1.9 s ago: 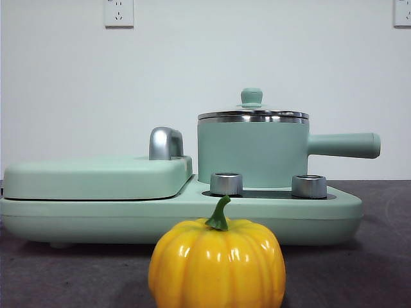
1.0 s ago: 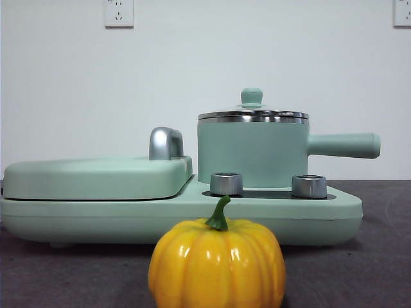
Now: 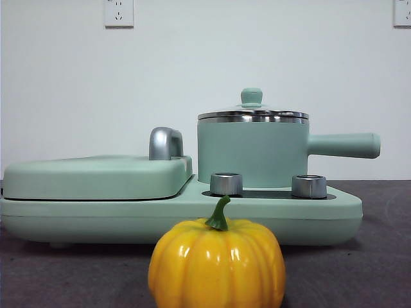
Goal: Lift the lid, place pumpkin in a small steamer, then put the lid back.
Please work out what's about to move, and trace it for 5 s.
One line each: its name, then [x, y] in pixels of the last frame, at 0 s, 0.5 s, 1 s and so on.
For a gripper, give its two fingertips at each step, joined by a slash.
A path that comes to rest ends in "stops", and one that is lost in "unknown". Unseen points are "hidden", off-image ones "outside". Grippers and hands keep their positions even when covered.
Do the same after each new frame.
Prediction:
glass lid with green knob: [253, 109] [253, 109] [253, 109] [253, 109] [253, 109] [253, 109] [253, 109] [249, 96] [228, 63] [190, 26] [150, 20]
left gripper: outside [177, 7]/[219, 1] [223, 58]/[266, 35] [232, 91]/[275, 76] [237, 105]/[278, 95] [243, 105]/[272, 101] [246, 104]/[268, 101] [241, 87]/[264, 84] [220, 51]/[244, 48] outside outside
right gripper: outside outside outside outside outside outside outside outside outside [340, 0]/[389, 5] [264, 33]/[323, 74]

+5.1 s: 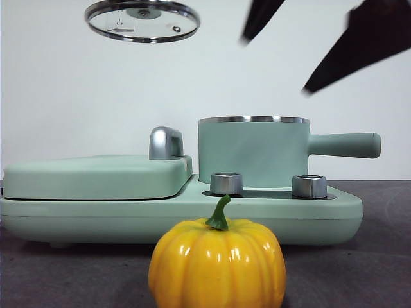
glass lid with green knob: [143, 20] [117, 30] [115, 31] [113, 32] [103, 35] [103, 35] [101, 36] [101, 36] [101, 37] [103, 36] [119, 32]
small orange pumpkin: [217, 266] [217, 266] [213, 268] [214, 229] [220, 56] [254, 80] [256, 123] hidden hidden hidden hidden
left gripper: outside [112, 14]/[138, 15] [109, 16]/[135, 17] [107, 17]/[133, 17] [98, 19]/[124, 19] [97, 19]/[123, 19] [96, 20]/[122, 21] [96, 20]/[122, 21] [96, 21]/[122, 21] [97, 20]/[124, 20] [105, 17]/[132, 17]
right gripper: [244, 42]/[306, 92] [156, 191]/[254, 206] [150, 273]/[253, 256] [158, 249]/[255, 230] [180, 53]/[256, 63] [228, 81]/[280, 80] [227, 126]/[274, 125] [227, 141]/[272, 139] [225, 142]/[271, 142] [223, 118]/[272, 121] outside

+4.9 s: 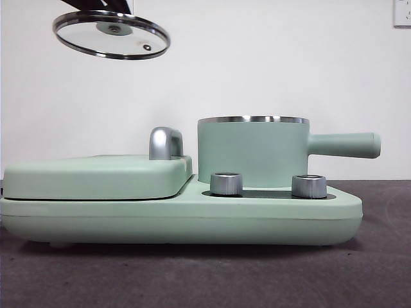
glass lid with green knob: [112, 34] [145, 25] [186, 7] [231, 42] [252, 80] [254, 97] [254, 107] stops
left gripper: [105, 17]/[132, 17] outside outside [222, 31]/[249, 26] [243, 69]/[266, 65] [246, 89]/[269, 85] [246, 102]/[269, 99] [245, 104]/[267, 101] [241, 105]/[274, 99] [212, 57]/[255, 39] outside

